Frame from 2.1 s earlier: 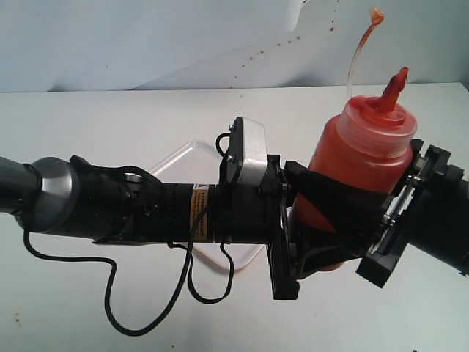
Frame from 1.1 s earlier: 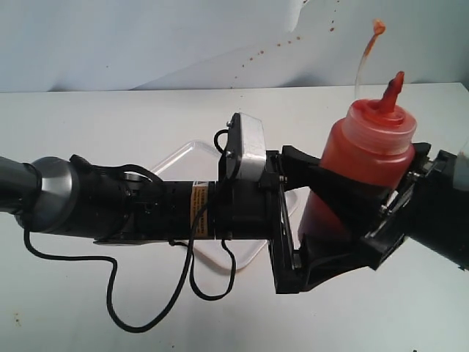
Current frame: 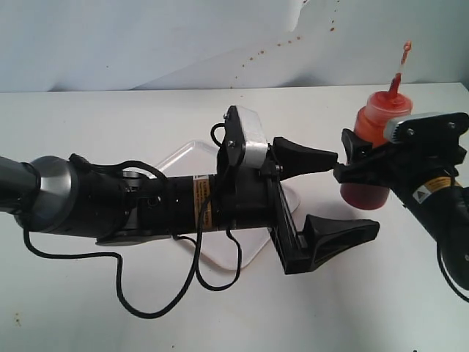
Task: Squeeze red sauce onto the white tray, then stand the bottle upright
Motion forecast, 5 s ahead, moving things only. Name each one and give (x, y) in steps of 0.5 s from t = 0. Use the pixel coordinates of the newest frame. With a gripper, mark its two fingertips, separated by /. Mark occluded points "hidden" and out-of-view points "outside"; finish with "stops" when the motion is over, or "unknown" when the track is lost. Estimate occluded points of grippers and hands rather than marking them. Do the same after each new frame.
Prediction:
red sauce squeeze bottle: (376, 151) (352, 142) (349, 141) (351, 133) (348, 135) (344, 140) (341, 141) stops
robot's left gripper: (339, 163)/(379, 229) (323, 176)/(325, 177) (283, 143)/(283, 144) (279, 143)/(279, 143) (280, 142)/(281, 142) (281, 142)/(281, 142) (281, 142)/(281, 142) (281, 142)/(281, 142) (281, 142)/(281, 142) (284, 149)/(284, 149) (265, 102)/(265, 102)
robot's right gripper: (346, 135)/(390, 128) (325, 127)/(365, 120) (322, 127)/(361, 120) (318, 119)/(356, 109) (320, 127)/(357, 117) (320, 126)/(357, 119) (315, 127)/(352, 120) (305, 121)/(360, 109) (309, 78)/(373, 58) outside outside

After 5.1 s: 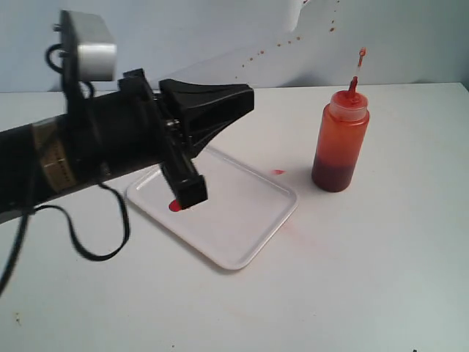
robot's left gripper: (251, 94)/(251, 94) (115, 119)/(115, 119) outside outside outside outside outside outside outside outside outside

